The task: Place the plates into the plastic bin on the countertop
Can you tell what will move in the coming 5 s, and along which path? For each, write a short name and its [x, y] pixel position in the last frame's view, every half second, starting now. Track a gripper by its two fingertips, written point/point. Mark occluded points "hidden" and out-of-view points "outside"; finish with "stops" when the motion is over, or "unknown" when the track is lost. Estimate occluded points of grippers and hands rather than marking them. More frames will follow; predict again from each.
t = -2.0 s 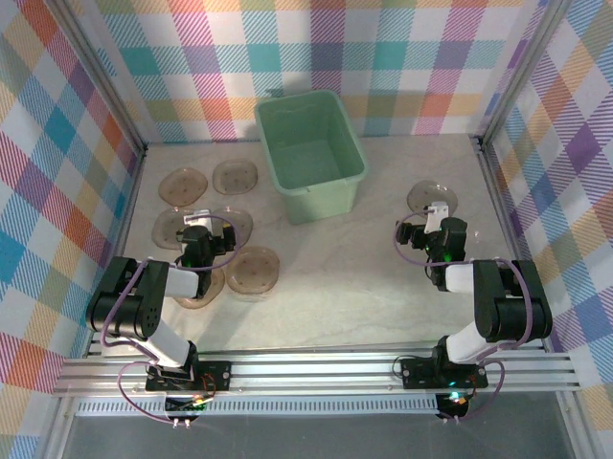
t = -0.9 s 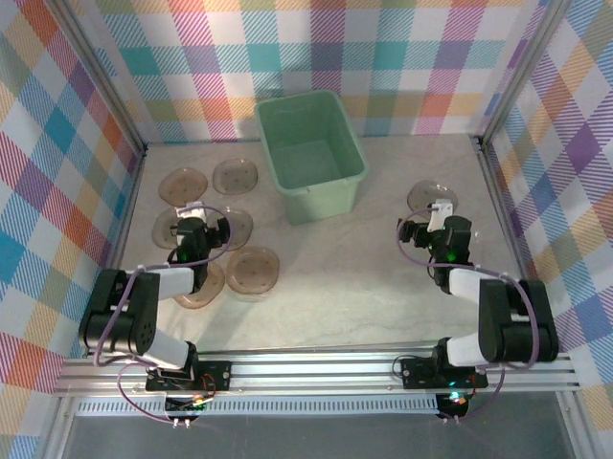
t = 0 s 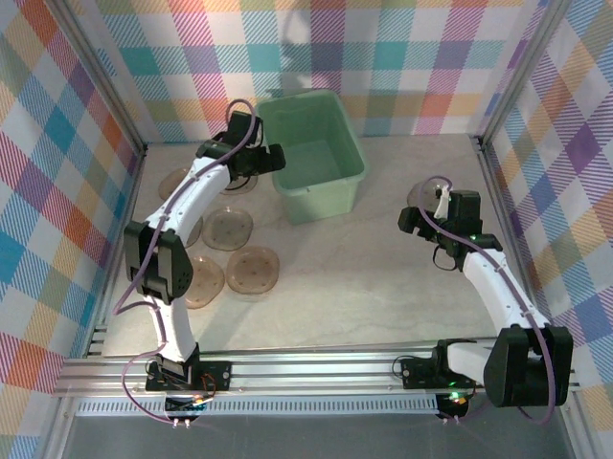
green plastic bin: [311, 157] [315, 166] [319, 175] [323, 185] [327, 192] [329, 196] [332, 198] [339, 202] stops
robot's left gripper: [245, 168]/[277, 160] [259, 180]/[286, 177] [272, 190]/[290, 191] [279, 217]/[294, 220] [280, 229]/[299, 235] [271, 213]/[297, 221] [260, 187]/[289, 190] [223, 171]/[251, 161] [217, 176]/[244, 165] [212, 186]/[234, 174] [211, 191]/[230, 177]
robot's right gripper: [405, 217]/[434, 225] [406, 221]/[434, 230] [405, 223]/[434, 232] [390, 182]/[418, 189] [367, 178]/[394, 182] [360, 188]/[387, 188] [381, 202]/[408, 202] [393, 220]/[419, 223] [395, 221]/[421, 225] [371, 152]/[400, 154] [366, 136]/[392, 138]

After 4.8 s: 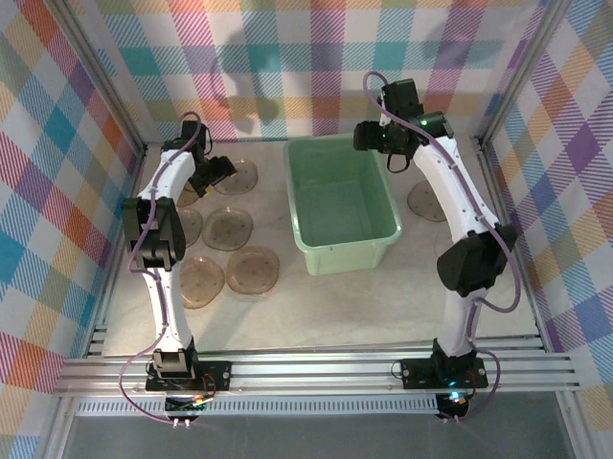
translucent grey plate: [235, 177] [235, 177] [235, 177] [235, 177] [237, 176] [242, 170] [243, 131] [255, 90] [301, 76] [309, 74] [311, 75]
robot's left gripper: [210, 190]/[230, 176] [212, 195]/[230, 181] [214, 195]/[228, 184] [217, 194]/[225, 187] [219, 192]/[223, 189] [225, 183]/[225, 183] [219, 155]/[219, 155] [234, 108]/[234, 108] [283, 99]/[284, 99] [292, 98]/[292, 98] [292, 99]/[292, 99]
robot's right gripper: [363, 140]/[390, 142] [370, 132]/[394, 135] [371, 131]/[394, 133] [367, 132]/[390, 134] [365, 133]/[387, 135] [365, 138]/[387, 141] [357, 133]/[377, 139] [334, 112]/[349, 120] [315, 115]/[324, 124] [328, 110]/[333, 120] [325, 100]/[327, 109]

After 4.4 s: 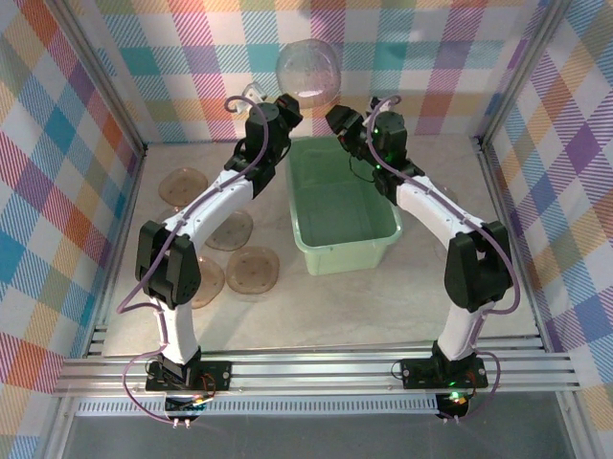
translucent grey plate: [308, 74] [311, 75] [313, 77] [317, 80] [320, 84] [324, 97] [330, 117] [331, 143] [328, 165] [322, 183] [316, 192]
robot's left gripper: [291, 98]/[291, 98] [292, 99]/[292, 99] [296, 100]/[296, 100] [302, 105]/[302, 105] [297, 112]/[309, 104] [288, 114]/[311, 104] [257, 126]/[282, 116] [206, 134]/[226, 119] [205, 155]/[223, 139] [210, 168]/[228, 153] [206, 166]/[226, 151]
robot's right gripper: [326, 111]/[332, 121] [326, 98]/[328, 107] [323, 99]/[324, 107] [320, 106]/[320, 108] [321, 108]/[322, 108] [326, 123]/[326, 124] [336, 140]/[336, 140] [337, 168]/[337, 168] [331, 186]/[331, 187] [325, 202]/[326, 202] [318, 207]/[319, 208]

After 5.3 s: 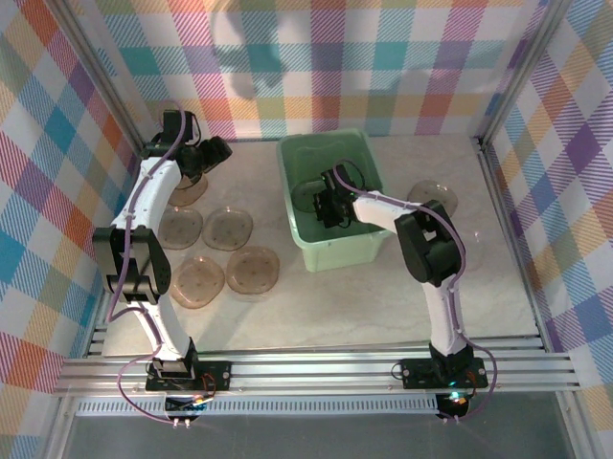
translucent grey plate: [228, 229] [228, 229] [228, 229] [228, 229] [228, 229] [228, 229] [228, 228] [230, 227] [234, 224] [238, 212] [228, 166]
robot's left gripper: [204, 169]/[224, 154] [204, 170]/[224, 155] [204, 170]/[224, 155] [198, 209]/[219, 194] [199, 243]/[218, 227] [205, 249]/[221, 232] [208, 250]/[222, 235] [213, 249]/[223, 237] [217, 244]/[221, 240] [220, 227]/[221, 227] [206, 181]/[206, 181]
robot's right gripper: [316, 211]/[316, 212] [312, 198]/[317, 216] [311, 177]/[323, 207] [317, 151]/[336, 177] [318, 147]/[336, 169] [322, 156]/[340, 178] [324, 158]/[341, 179] [324, 157]/[342, 179] [326, 157]/[343, 179] [327, 155]/[345, 177] [319, 141]/[339, 156]

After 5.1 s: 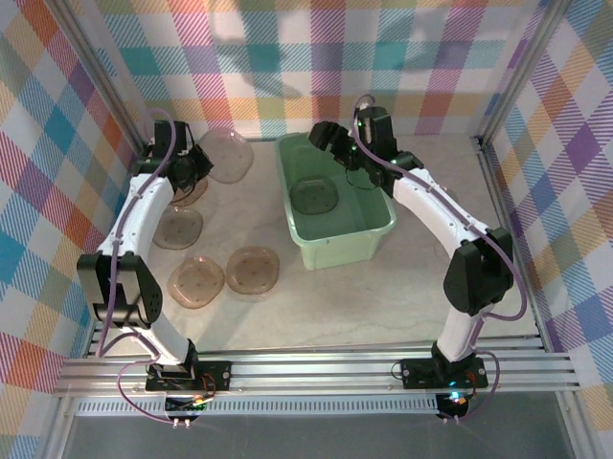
translucent grey plate: [225, 155] [250, 121] [269, 101] [278, 102] [283, 100] [289, 103] [290, 105] [290, 107] [296, 113] [310, 125] [320, 155]
robot's left gripper: [203, 168]/[203, 168] [222, 123]/[222, 122] [247, 116]/[247, 116] [251, 115]/[251, 115] [256, 114]/[256, 114] [264, 116]/[264, 116] [263, 116]/[263, 116] [262, 116]/[262, 116] [259, 120]/[269, 117] [234, 117]/[253, 107] [215, 132]/[229, 119]
robot's right gripper: [314, 134]/[332, 147] [296, 126]/[306, 134] [294, 134]/[302, 140] [302, 127]/[306, 131] [302, 122]/[306, 126] [305, 122]/[306, 124] [306, 125]/[307, 126] [305, 127]/[308, 131] [307, 131]/[308, 132] [323, 149]/[323, 149] [334, 181]/[334, 181]

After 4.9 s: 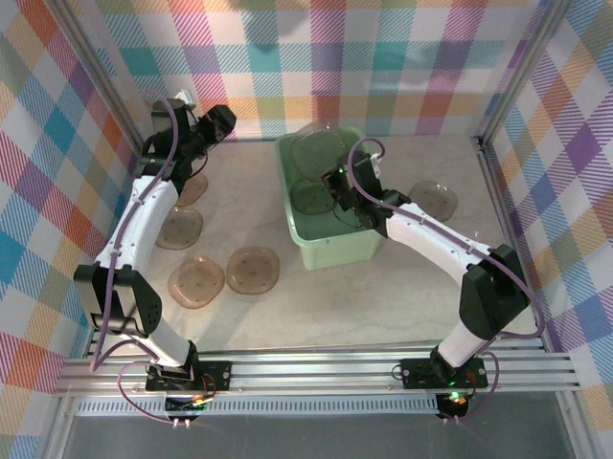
translucent grey plate: [319, 152] [323, 167] [320, 177] [316, 183] [314, 188] [313, 192] stops
robot's left gripper: [214, 127]/[229, 114] [219, 146]/[232, 132] [213, 151]/[229, 138] [207, 155]/[225, 142] [199, 159]/[218, 147] [198, 163]/[216, 150] [197, 163]/[215, 151] [200, 166]/[219, 153] [200, 186]/[220, 175] [216, 236]/[235, 230] [230, 256]/[247, 254]
robot's right gripper: [331, 174]/[331, 174] [336, 191]/[336, 191] [327, 194]/[327, 194] [318, 195]/[318, 195] [317, 201]/[317, 201] [319, 206]/[319, 208] [310, 188]/[321, 213] [311, 188]/[326, 215] [315, 162]/[336, 188] [309, 149]/[333, 159] [304, 160]/[325, 165]

